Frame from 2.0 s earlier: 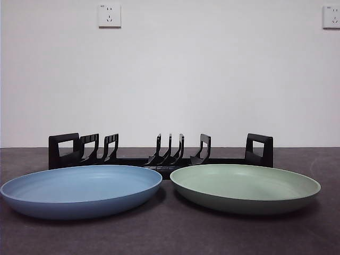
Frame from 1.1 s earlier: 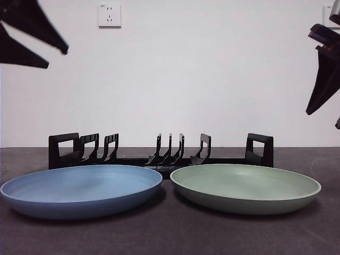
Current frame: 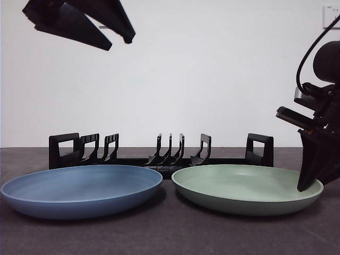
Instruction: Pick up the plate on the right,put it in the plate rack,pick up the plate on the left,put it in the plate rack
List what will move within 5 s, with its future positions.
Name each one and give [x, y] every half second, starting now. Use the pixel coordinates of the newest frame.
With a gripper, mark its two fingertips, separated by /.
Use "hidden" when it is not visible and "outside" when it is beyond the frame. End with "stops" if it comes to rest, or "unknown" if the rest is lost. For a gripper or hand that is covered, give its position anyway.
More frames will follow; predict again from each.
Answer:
green plate: [247, 190] [251, 175] [217, 131] [209, 117] [194, 107] [179, 81] [152, 50] [120, 50] [105, 72] [104, 102] [102, 116]
left gripper: [130, 41]/[109, 48] [143, 42]/[129, 44] [171, 98]/[161, 94] [168, 118]/[164, 109] [170, 124]/[168, 114] [183, 87]/[179, 80] [167, 37]/[161, 33] [128, 24]/[122, 22] [109, 42]/[103, 41] [111, 73]/[104, 72] [111, 86]/[101, 91]
right gripper: [300, 190]/[307, 191] [309, 167]/[314, 169] [279, 120]/[285, 123] [270, 111]/[277, 115] [258, 82]/[266, 96] [266, 22]/[275, 33] [276, 0]/[288, 1] outside outside outside [270, 0]/[285, 9]

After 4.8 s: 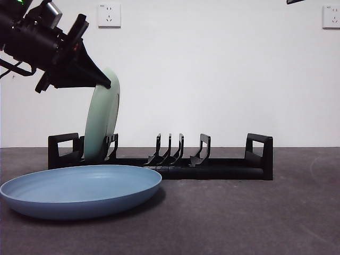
blue plate: [81, 191] [81, 191] [81, 191] [81, 191] [82, 189] [99, 169] [148, 122] [162, 88] [173, 98] [194, 69] [193, 51]
left gripper: [110, 86]/[104, 84] [111, 87]/[97, 98] [92, 24]/[75, 32] outside outside [114, 19]/[106, 22] [148, 81]/[138, 82] [167, 117]/[160, 110] [177, 110]/[172, 102] [206, 48]/[200, 45] [203, 10]/[197, 10]
right gripper: [274, 0]/[287, 3] [265, 0]/[282, 17] [211, 36]/[238, 69] [162, 122]/[191, 145] [149, 180]/[164, 187] [175, 165]/[181, 165] [217, 115]/[223, 118] [233, 84]/[240, 87] [233, 47]/[262, 68] outside outside

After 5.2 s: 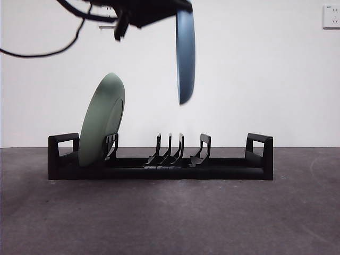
blue plate: [185, 53] [198, 70] [193, 102] [194, 118] [195, 118] [203, 122] stops
left gripper: [191, 9]/[185, 10] [205, 29]/[199, 30] [204, 66]/[198, 66] [206, 84]/[200, 83] [206, 99]/[191, 104] [221, 83]/[190, 98] outside [2, 5]/[0, 6] outside outside outside

